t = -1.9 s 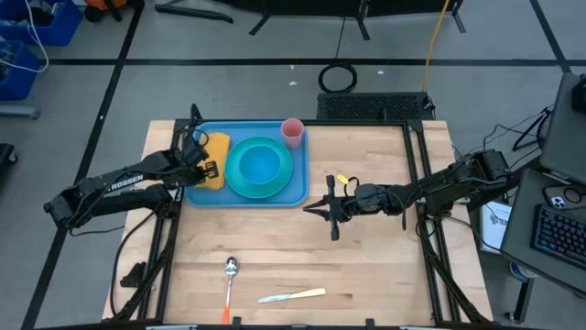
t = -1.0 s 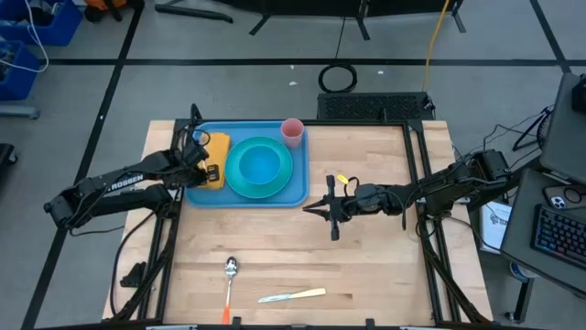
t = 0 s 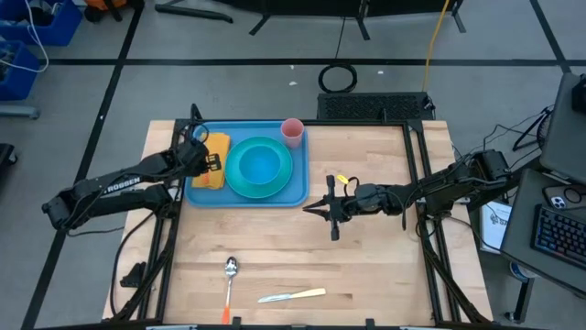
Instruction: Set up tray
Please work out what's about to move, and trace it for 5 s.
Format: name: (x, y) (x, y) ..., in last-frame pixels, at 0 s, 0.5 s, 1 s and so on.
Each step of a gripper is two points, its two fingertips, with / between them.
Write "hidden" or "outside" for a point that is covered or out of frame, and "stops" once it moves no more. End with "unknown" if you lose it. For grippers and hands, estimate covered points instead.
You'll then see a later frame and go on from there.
robot's left gripper: (207, 164)/(207, 164) (205, 168)/(210, 167) (203, 170)/(209, 169) (202, 172)/(208, 171) (200, 173)/(206, 173) (201, 174)/(207, 174) (205, 174)/(206, 174) stops

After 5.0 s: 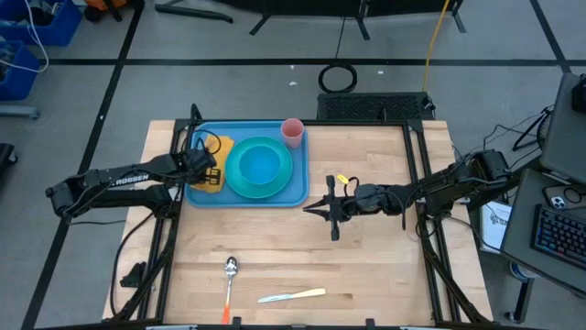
robot's left gripper: (200, 174)/(202, 174) (199, 173)/(201, 174) (198, 172)/(200, 173) (227, 171)/(229, 171) (246, 177)/(247, 178) (246, 185)/(247, 186) stops
robot's right gripper: (303, 209)/(303, 208) (303, 209)/(303, 208) (303, 208)/(303, 208) (304, 208)/(303, 207) (306, 192)/(306, 192) (296, 184)/(296, 184) (302, 182)/(302, 182) (307, 183)/(307, 183) (315, 186)/(315, 186) (319, 188)/(319, 188) (322, 192)/(322, 192)

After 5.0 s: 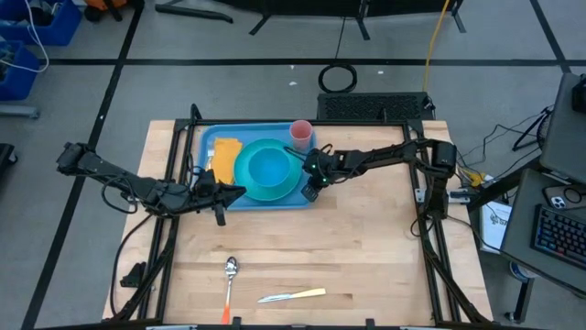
blue tray: (256, 166) (262, 169) (264, 170) (267, 172) (272, 174) (280, 178) stops
green plate: (267, 170) (274, 172) (275, 173) (278, 175) (283, 178) (291, 182) stops
teal bowl: (269, 167) (277, 171) (277, 171) (281, 173) (286, 175) (294, 179) stops
pink cup: (301, 135) (307, 137) (309, 138) (312, 140) (317, 142) (324, 145) (324, 145) (324, 145) hidden (324, 145) (324, 145)
yellow napkin: (222, 167) (228, 170) (229, 171) (232, 172) (237, 175) (243, 179) stops
fork with orange handle: (210, 169) (216, 171) (217, 172) (220, 174) (224, 177) (232, 182) stops
robot's left gripper: (246, 188)/(247, 190) (246, 189)/(247, 190) (246, 189)/(247, 190) (246, 189)/(247, 190) (248, 189)/(248, 190) (248, 188)/(248, 190) (248, 188)/(248, 190) (248, 190)/(248, 191) (248, 189)/(249, 190) (246, 166)/(246, 167) (239, 141)/(245, 148)
robot's right gripper: (322, 192)/(322, 192) (326, 193)/(326, 193) (329, 196)/(329, 196) (333, 198)/(333, 198) (336, 197)/(336, 197) (332, 197)/(332, 197) (329, 195)/(330, 194) (305, 182)/(306, 176) (298, 167)/(299, 158) (306, 200)/(303, 190) (313, 210)/(309, 199)

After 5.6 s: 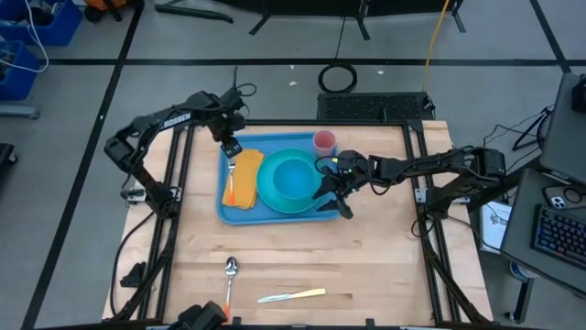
robot's left gripper: (227, 144)/(230, 150) (227, 147)/(230, 152) (228, 151)/(229, 157) (226, 153)/(227, 158) (224, 153)/(226, 159) (228, 151)/(229, 157) (230, 153)/(231, 159) (230, 155)/(230, 156) (230, 157)/(230, 157) (238, 154)/(238, 154) (233, 152)/(233, 154)
robot's right gripper: (316, 211)/(312, 200) (321, 216)/(317, 206) (322, 222)/(318, 212) stops

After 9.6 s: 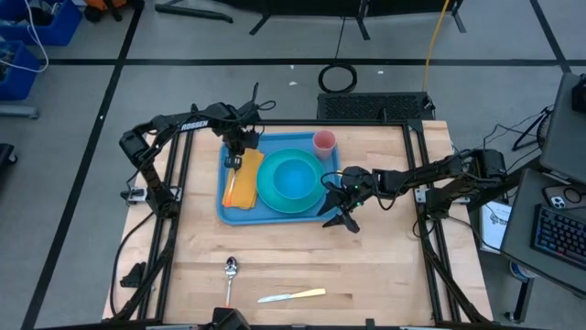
robot's left gripper: (239, 154)/(239, 154) (240, 153)/(240, 153) (239, 147)/(239, 148) (251, 143)/(252, 144) (260, 177)/(261, 178) (256, 197)/(256, 198) (247, 213)/(247, 214) (238, 211)/(239, 212) stops
robot's right gripper: (322, 226)/(317, 216) (322, 226)/(317, 216) (322, 226)/(317, 216) (323, 227)/(319, 217) (322, 229)/(318, 219) (316, 239)/(312, 228) (307, 255)/(303, 244) (274, 268)/(272, 257) (254, 264)/(253, 255) (241, 272)/(240, 264) (237, 263)/(238, 255)

